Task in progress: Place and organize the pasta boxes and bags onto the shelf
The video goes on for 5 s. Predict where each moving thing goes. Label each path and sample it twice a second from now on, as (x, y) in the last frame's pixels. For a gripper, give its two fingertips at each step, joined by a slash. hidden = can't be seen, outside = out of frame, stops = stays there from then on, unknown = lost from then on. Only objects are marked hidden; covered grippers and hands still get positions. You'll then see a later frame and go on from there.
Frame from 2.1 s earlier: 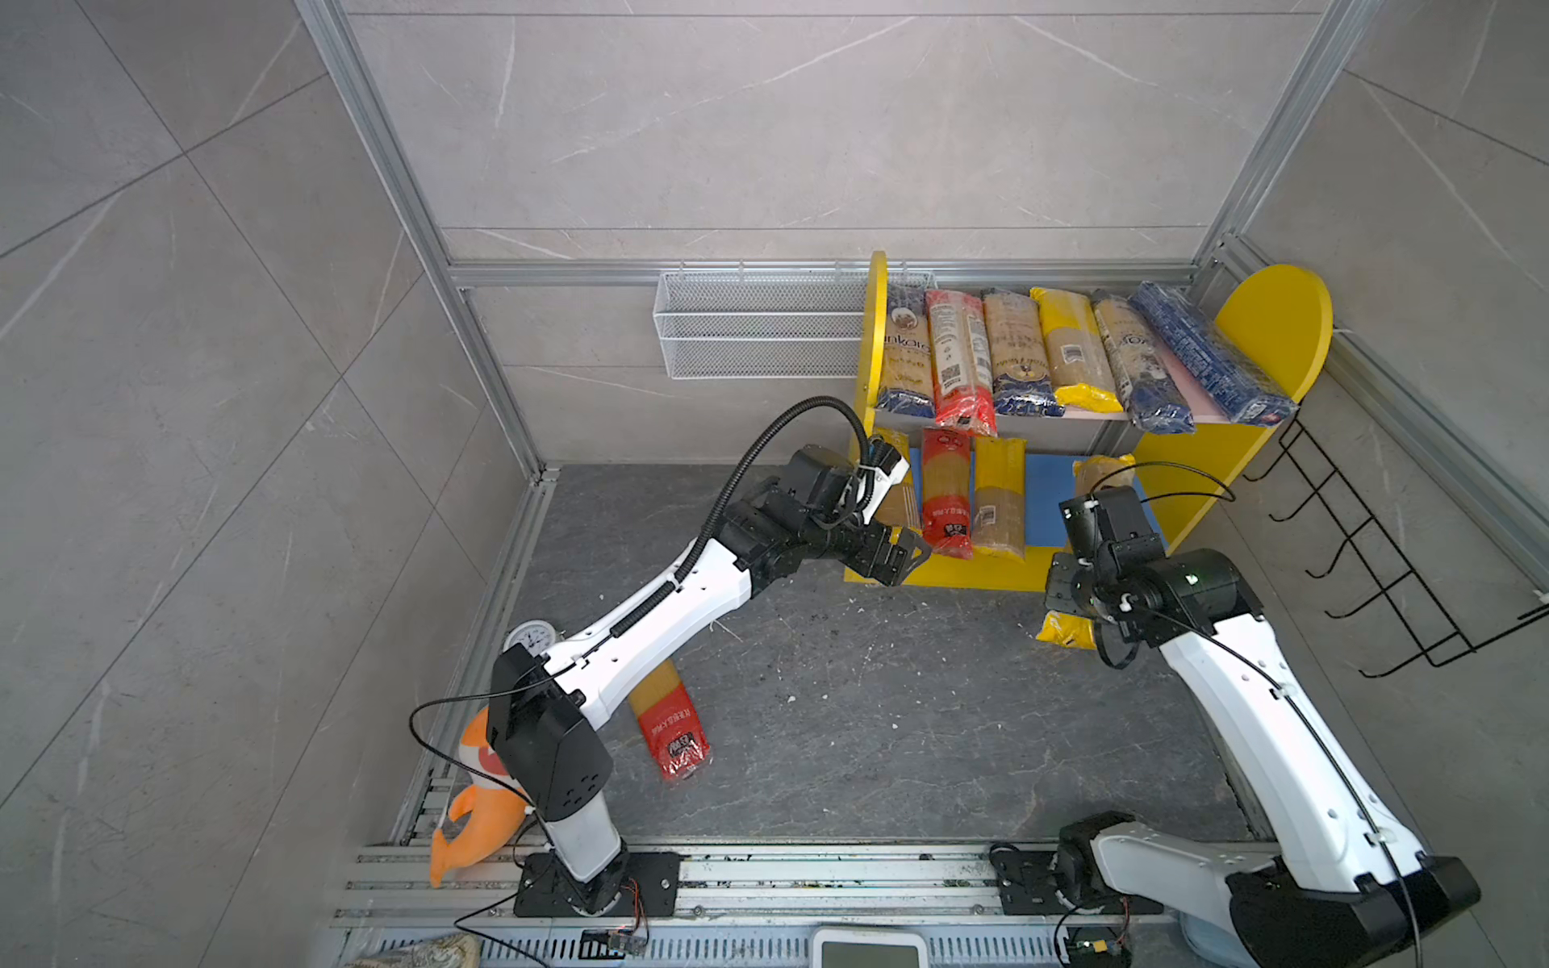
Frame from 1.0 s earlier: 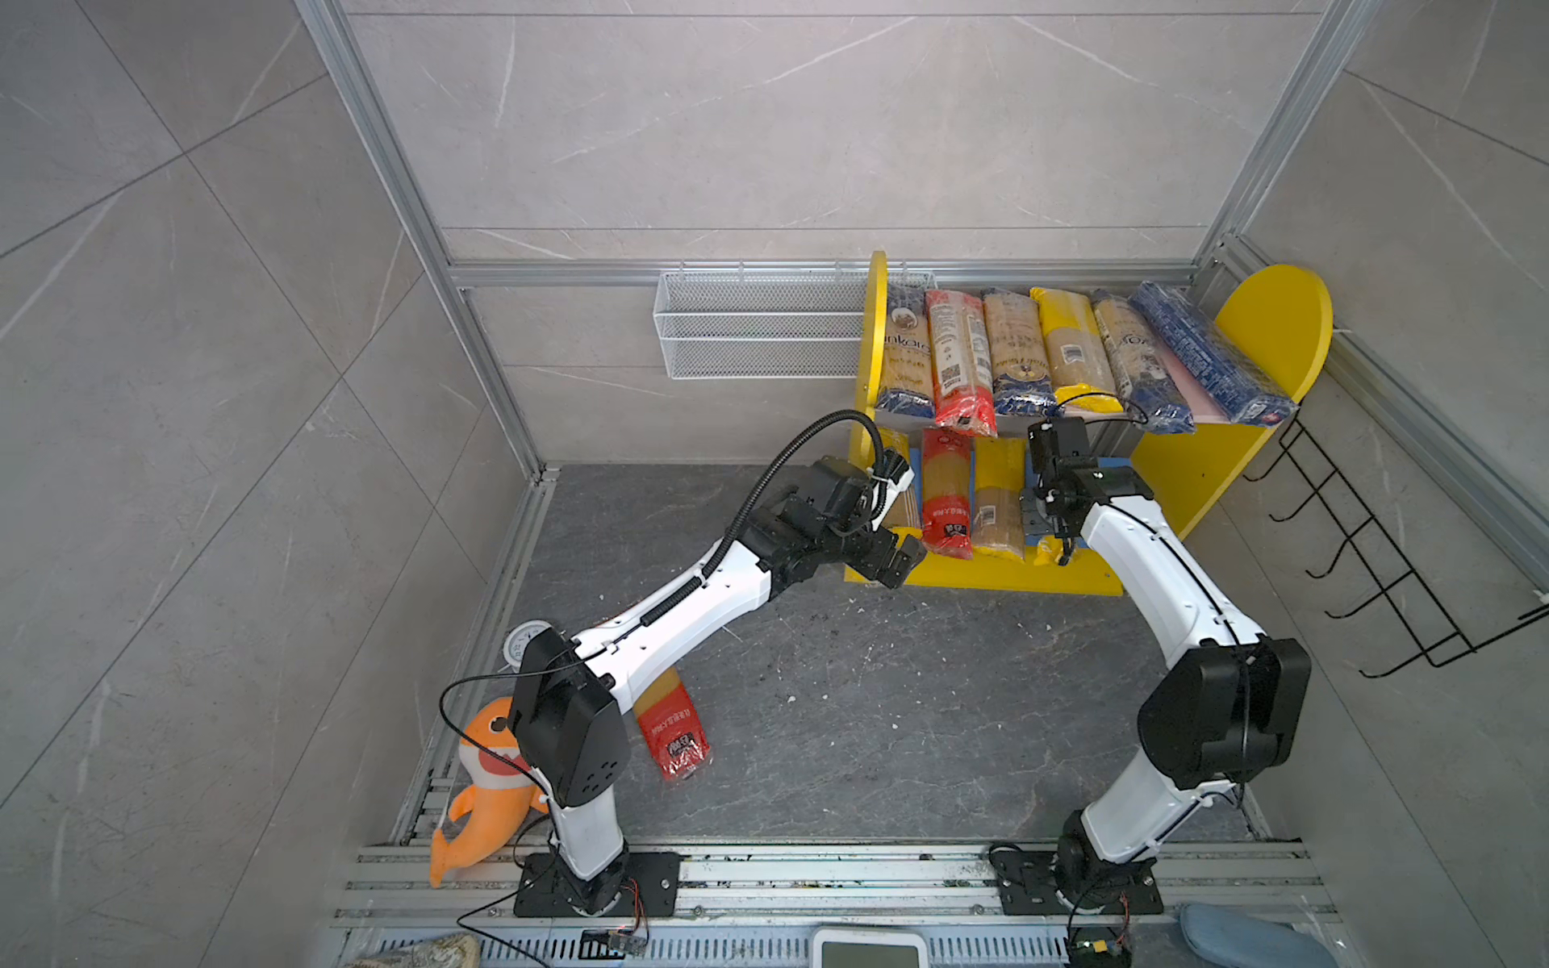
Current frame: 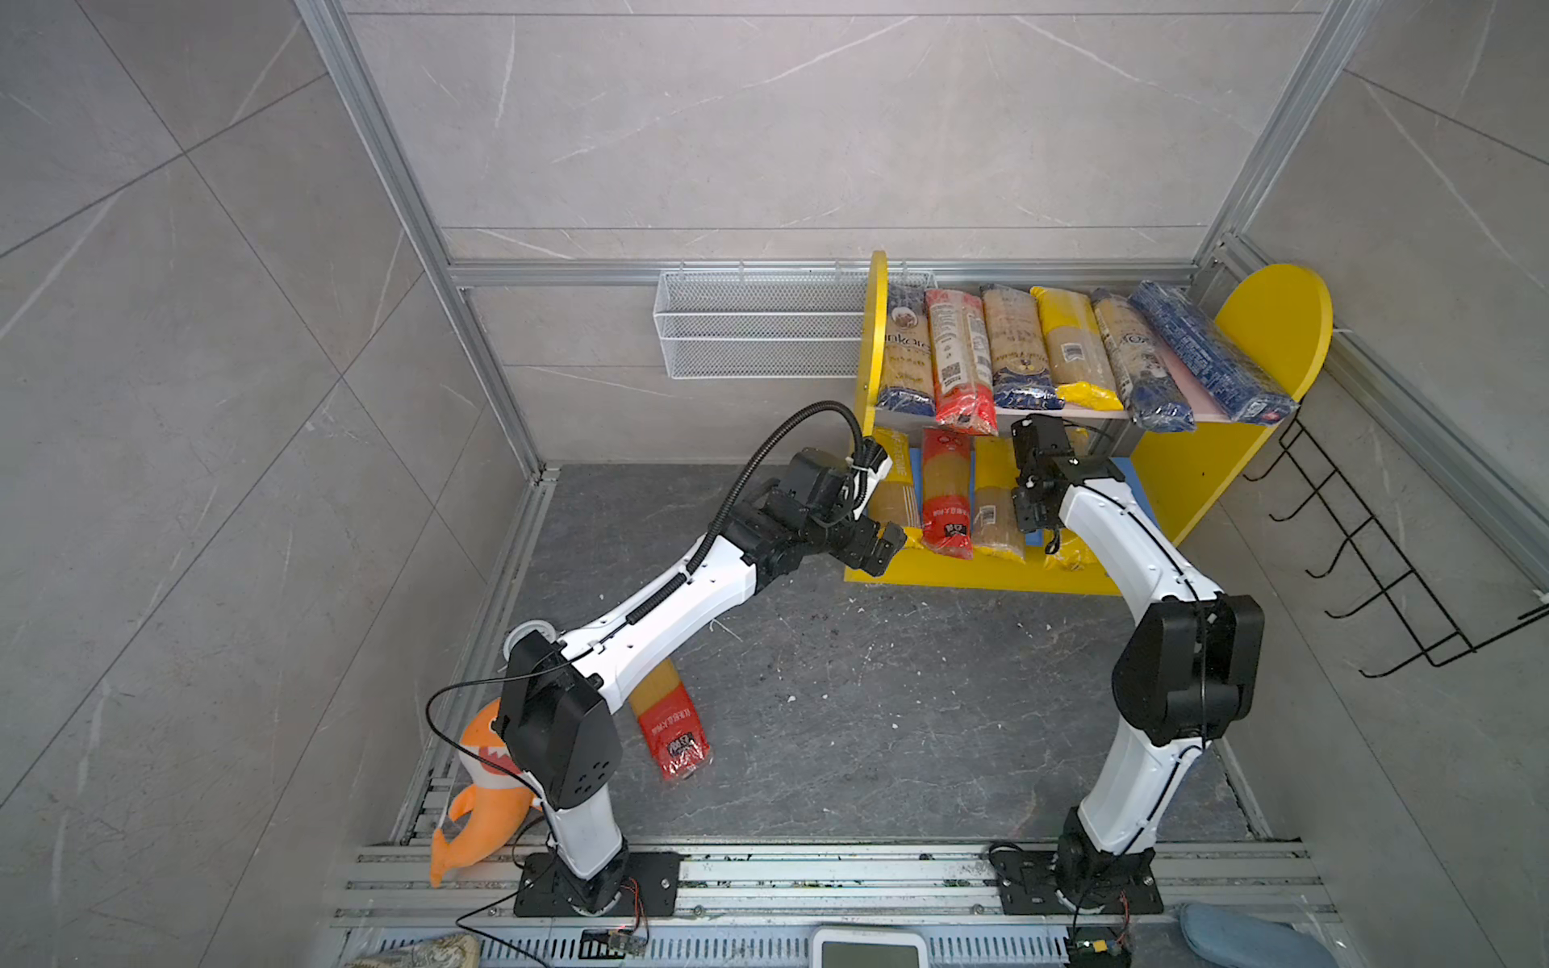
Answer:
red spaghetti bag: (654, 692) (654, 692) (654, 692) (654, 692) (654, 692) (654, 692) (654, 692) (654, 691) (654, 690) (690, 675) (819, 647)
robot's left gripper: (852, 501)/(906, 532) (843, 505)/(898, 536) (826, 518)/(881, 550) (793, 536)/(851, 569) (736, 566)/(799, 596) (629, 634)/(701, 650) (584, 685)/(654, 697) (567, 708)/(635, 719) (562, 711)/(631, 722) (573, 694)/(644, 706) (681, 627)/(748, 648)
robot's right gripper: (1039, 514)/(1082, 507) (1034, 519)/(1092, 512) (1043, 507)/(1111, 507) (1039, 530)/(1111, 535) (973, 576)/(1044, 575) (813, 670)/(873, 649) (700, 714)/(752, 683) (639, 749)/(689, 710) (660, 739)/(709, 698) (715, 715)/(722, 710) (829, 706)/(837, 702)

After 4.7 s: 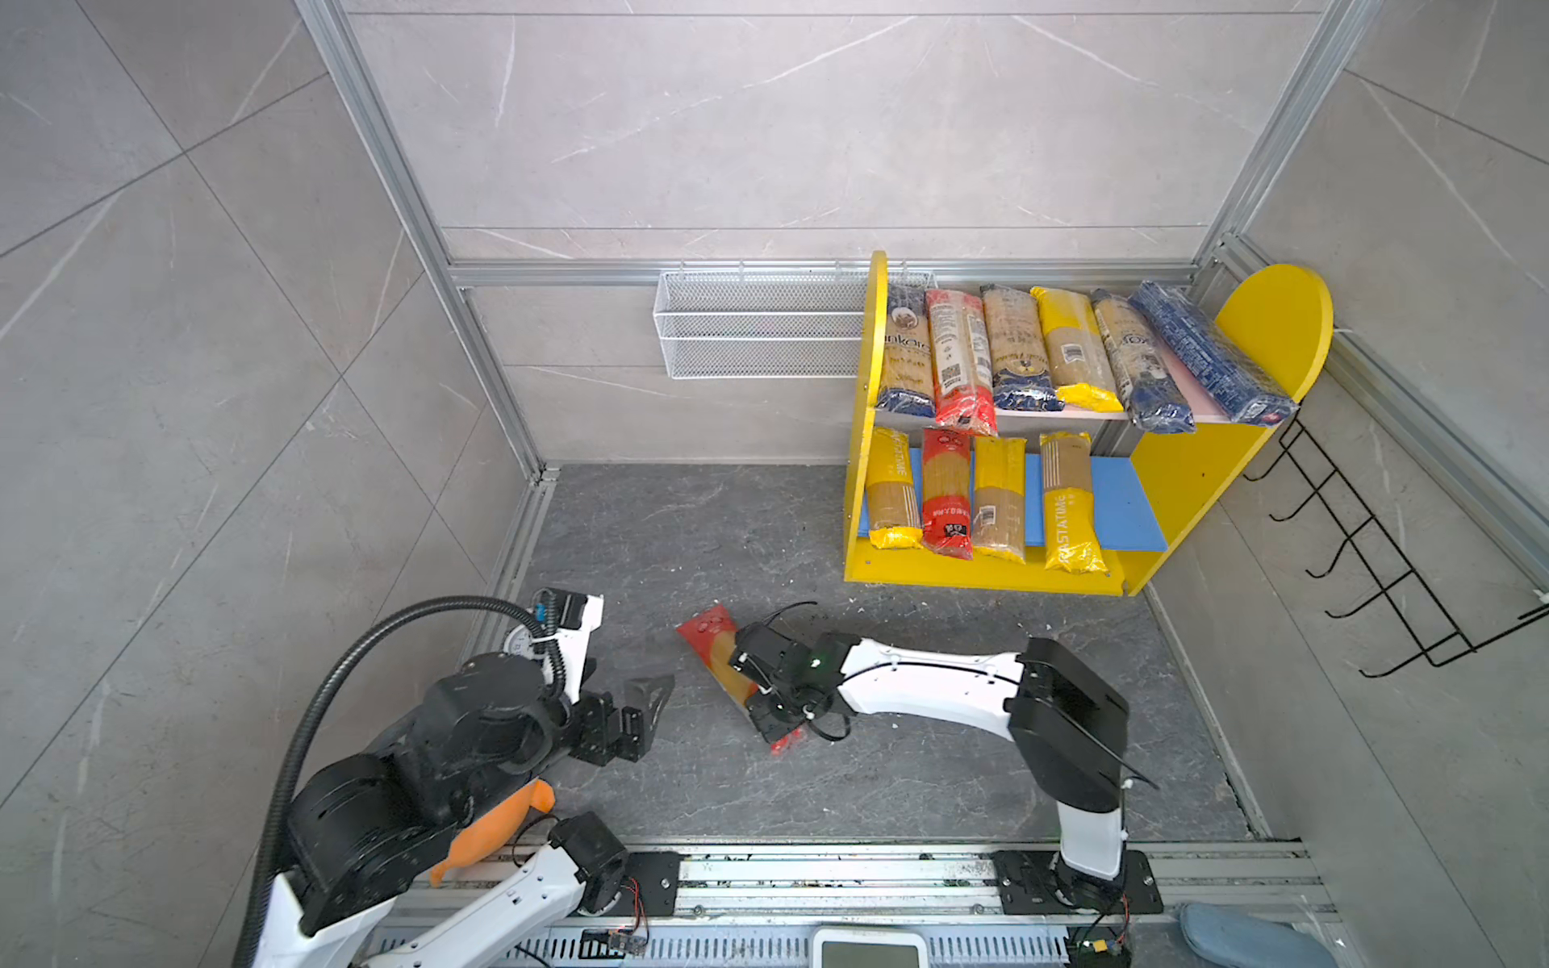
red spaghetti bag: (743, 678) (870, 627) (1003, 586) (1082, 546) (1103, 513) (1112, 502) (1115, 501) stops
robot's left gripper: (601, 667)/(672, 682) (737, 604)/(799, 628) (823, 551)/(877, 579) (852, 525)/(904, 553) (847, 497)/(896, 520) (836, 473)/(886, 491) (833, 462)/(883, 479) (833, 459)/(884, 475) (825, 463)/(878, 479) (810, 485)/(863, 502) (772, 530)/(828, 551)
robot's right gripper: (764, 717)/(771, 712) (880, 680)/(889, 676) (1018, 659)/(1029, 657) (1085, 605)/(1097, 606) (1101, 557)/(1112, 555) (1118, 536)/(1127, 533) (1121, 536)/(1130, 533) (1114, 519)/(1149, 512) (1116, 515)/(1154, 510) (1116, 512)/(1168, 516) (1073, 543)/(1152, 556)

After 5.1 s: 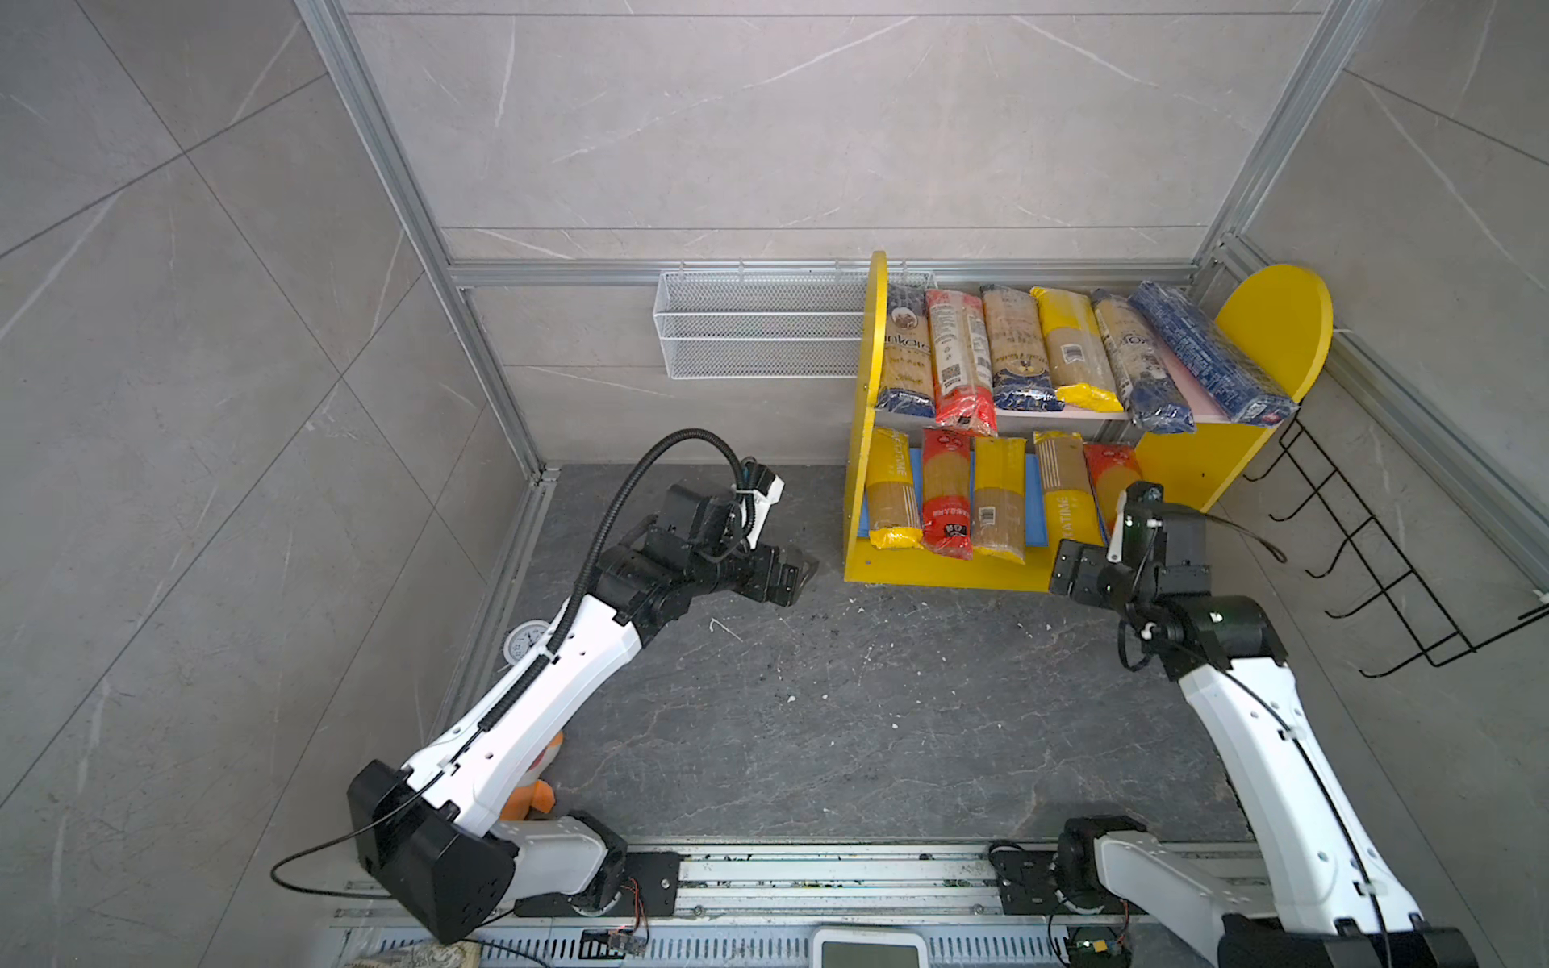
robot's left gripper: (758, 541)/(814, 561) (658, 593)/(724, 597) (589, 614)/(653, 598) (577, 626)/(637, 609) (568, 630)/(625, 611) (567, 623)/(624, 607) (573, 617)/(630, 603) (587, 613)/(644, 606) (587, 613)/(644, 605) (596, 610)/(651, 606) (604, 607)/(658, 607)
robot's right gripper: (1061, 557)/(1138, 572) (1012, 617)/(1081, 626) (968, 617)/(1034, 620) (974, 614)/(1041, 616) (993, 613)/(1059, 622) (1005, 594)/(1067, 607) (996, 590)/(1055, 600) (981, 592)/(1038, 595) stops

